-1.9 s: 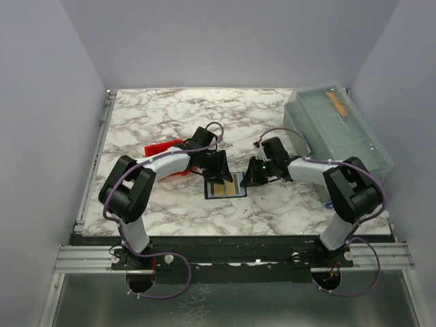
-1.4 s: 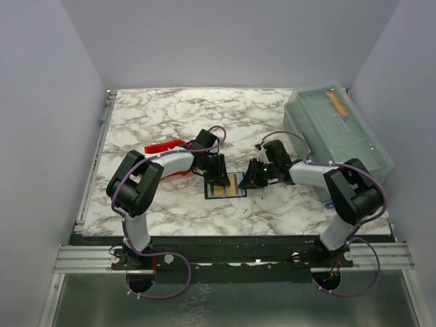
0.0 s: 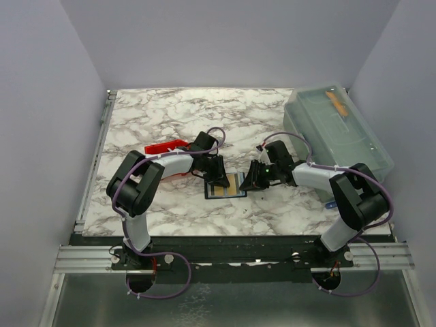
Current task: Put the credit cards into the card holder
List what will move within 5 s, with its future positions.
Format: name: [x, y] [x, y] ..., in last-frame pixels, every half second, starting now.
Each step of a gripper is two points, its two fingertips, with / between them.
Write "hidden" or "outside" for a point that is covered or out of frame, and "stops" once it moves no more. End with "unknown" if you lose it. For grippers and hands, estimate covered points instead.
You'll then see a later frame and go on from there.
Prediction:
gold credit card: [226, 185] [225, 185] [217, 185] stops
robot's left gripper: [227, 186]/[229, 185] [226, 186]/[230, 185] [207, 171]/[216, 168] [159, 157]/[174, 145] [166, 159]/[177, 148] [174, 153]/[180, 145] [173, 155]/[183, 144] [164, 166]/[179, 157] [159, 169]/[177, 159] [159, 169]/[176, 159] [170, 162]/[173, 161]
robot's right gripper: [240, 188]/[242, 188] [236, 186]/[238, 186] [220, 183]/[224, 183] [217, 183]/[224, 183] [219, 184]/[227, 184] [219, 184]/[227, 184] [219, 184]/[227, 184] [218, 180]/[226, 180] [232, 157]/[243, 158] [240, 148]/[252, 149] [247, 148]/[258, 149]

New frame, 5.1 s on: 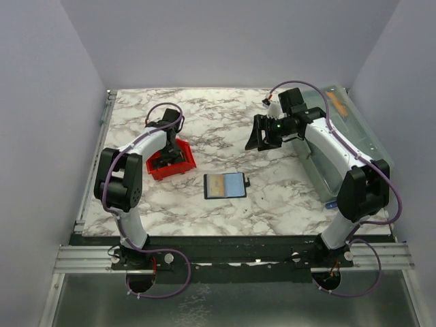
gold credit card with black stripe: [181, 157] hidden hidden [180, 156] [180, 156] [180, 155] [178, 154] [171, 151] [170, 147] [174, 144] [175, 145]
robot's left gripper: [170, 161]/[173, 160] [164, 166]/[181, 158] [173, 157]/[173, 157] [175, 154]/[175, 154] [180, 152]/[180, 152] [180, 153]/[182, 152] [180, 147]/[180, 147] [169, 147]/[169, 147] [161, 143]/[161, 143] [168, 140]/[168, 140] [170, 138]/[170, 138]
robot's right gripper: [247, 148]/[258, 149] [246, 150]/[257, 151] [245, 150]/[256, 152] [244, 150]/[254, 152] [242, 150]/[252, 153] [242, 151]/[252, 153] [242, 150]/[252, 152] [209, 140]/[220, 143] [184, 137]/[189, 140] [187, 149]/[188, 151] [186, 153]/[187, 154]

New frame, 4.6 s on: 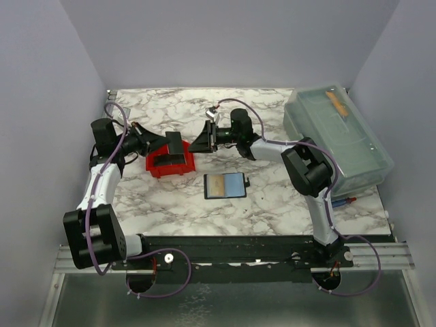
robot's left gripper: [169, 139]/[169, 139] [170, 139]/[170, 139] [170, 143]/[170, 143] [169, 142]/[169, 142] [169, 142]/[169, 142] [169, 143]/[169, 143] [168, 144]/[168, 144] [168, 144]/[168, 144] [168, 143]/[168, 143] [164, 154]/[169, 144] [163, 158]/[165, 152]
robot's right gripper: [188, 150]/[189, 152] [186, 154]/[186, 155] [185, 154]/[186, 156] [185, 156]/[187, 157] [184, 157]/[185, 159] [184, 158]/[185, 159] [182, 154]/[183, 156] [181, 150]/[182, 152] [177, 151]/[178, 154] [175, 150]/[175, 150] [178, 146]/[178, 146]

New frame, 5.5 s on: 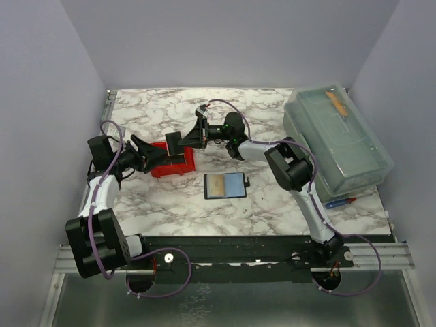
gold credit card with black stripe: [174, 144] [174, 144] [174, 144] [174, 145] [173, 147] [171, 146] [168, 144] [178, 144] [204, 145] [209, 139] [207, 136]
robot's left gripper: [163, 158]/[166, 149] [165, 157]/[167, 151] [166, 157]/[167, 152] [167, 157]/[169, 153] [168, 154]/[168, 154] [161, 157]/[161, 157] [151, 154]/[151, 154] [175, 142]/[175, 142] [200, 149]/[200, 149] [199, 142]/[199, 142] [198, 142]/[198, 142]
robot's right gripper: [178, 145]/[178, 145] [178, 145]/[178, 145] [178, 145]/[178, 145] [177, 147]/[177, 147] [176, 148]/[176, 148] [174, 153]/[175, 155] [171, 147]/[174, 151] [193, 153]/[204, 155] [218, 156]/[221, 162] [215, 148]/[215, 151] [213, 141]/[212, 145]

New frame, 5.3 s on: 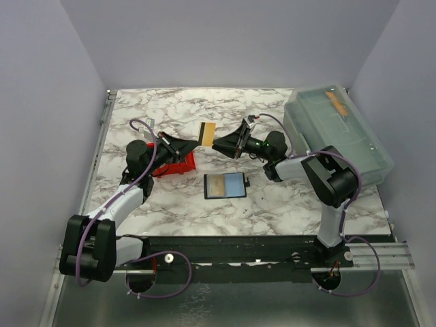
gold credit card with black stripe: [206, 134] [205, 136] [204, 138] [211, 153] [232, 186] [233, 191] [232, 188] [230, 183] [228, 181] [225, 182] [223, 183]
robot's left gripper: [198, 142]/[198, 142] [198, 143]/[198, 143] [198, 143]/[198, 143] [203, 159]/[205, 155] [216, 183]/[221, 180] [210, 188]/[216, 185] [209, 188]/[216, 185] [207, 187]/[215, 183] [205, 188]/[209, 186] stops
robot's right gripper: [213, 142]/[212, 146] [214, 141]/[212, 145] [210, 140]/[210, 140] [218, 147]/[218, 147] [239, 186]/[239, 186] [240, 192]/[240, 192] [240, 190]/[240, 190] [237, 183]/[237, 183] [233, 182]/[233, 182] [229, 185]/[229, 185] [229, 180]/[235, 180]

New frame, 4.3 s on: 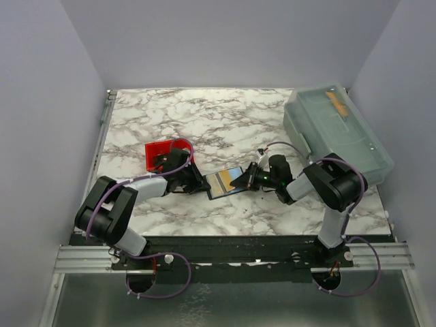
robot's left gripper: [207, 189]/[210, 187] [207, 189]/[210, 187] [207, 189]/[210, 187] [206, 190]/[210, 188] [180, 159]/[196, 150] [160, 150]/[178, 142] [158, 161]/[175, 153] [162, 162]/[181, 156] [170, 158]/[174, 157] [166, 157]/[173, 154] [161, 162]/[178, 154]
robot's right gripper: [231, 183]/[231, 183] [227, 183]/[230, 184] [225, 178]/[230, 177] [220, 182]/[224, 182] [227, 173]/[238, 171] [233, 168]/[246, 164] [236, 154]/[250, 151] [247, 147]/[261, 146] stops

